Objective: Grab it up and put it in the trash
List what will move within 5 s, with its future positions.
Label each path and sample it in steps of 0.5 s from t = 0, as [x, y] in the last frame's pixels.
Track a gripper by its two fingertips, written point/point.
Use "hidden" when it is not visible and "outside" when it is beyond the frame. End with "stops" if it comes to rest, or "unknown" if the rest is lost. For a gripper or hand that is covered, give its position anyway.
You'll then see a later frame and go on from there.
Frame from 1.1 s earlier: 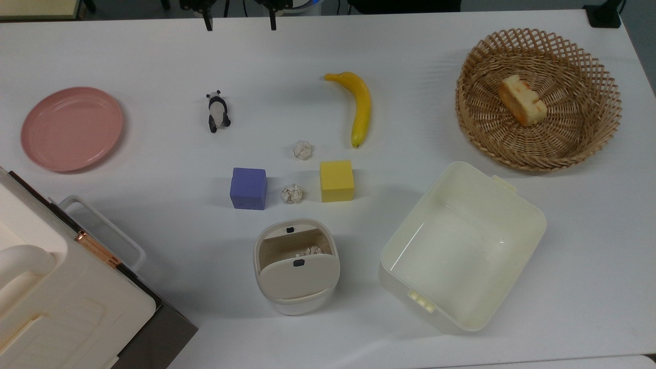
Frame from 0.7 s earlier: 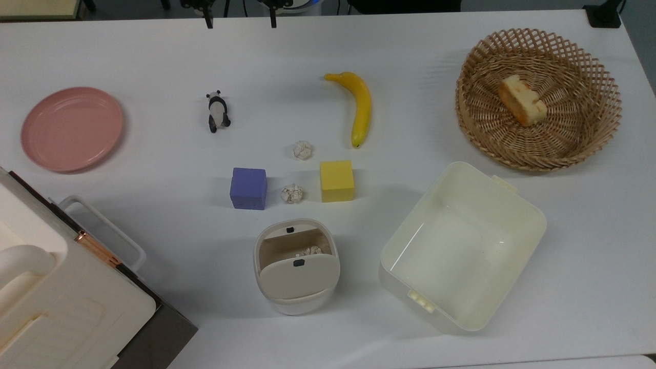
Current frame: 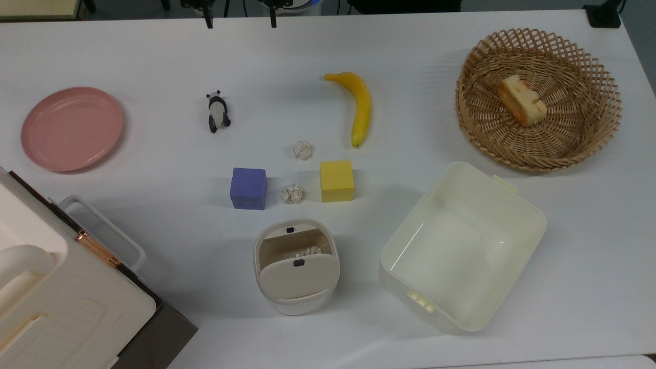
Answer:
crumpled white paper ball: [302, 150] [302, 150] [302, 150] [302, 150] [302, 150] [302, 150] [302, 150] [302, 150] [301, 149] [297, 154] [293, 190]
gripper: [214, 26]/[271, 25] [215, 26]/[273, 25] [219, 25]/[276, 24] [226, 26]/[283, 24] [247, 55]/[301, 51] [270, 97]/[320, 93] [284, 136]/[327, 132] [287, 155]/[320, 152] [297, 157]/[308, 156] [295, 162]/[307, 160] [282, 192]/[296, 191]

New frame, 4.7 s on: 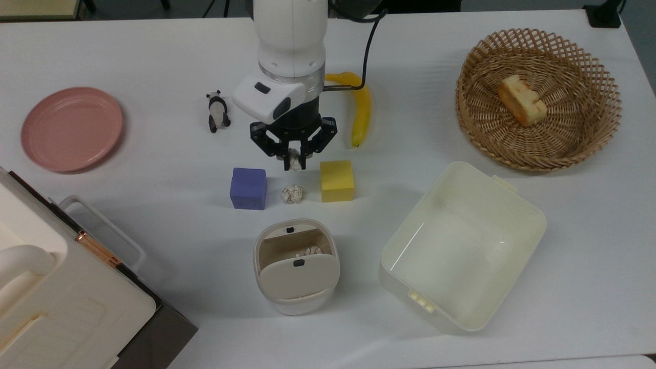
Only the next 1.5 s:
crumpled white paper ball: [294, 160] [292, 211] hidden hidden
gripper: [290, 167]/[303, 166] [282, 221]/[299, 220] [270, 242]/[315, 239] [262, 234]/[320, 231]

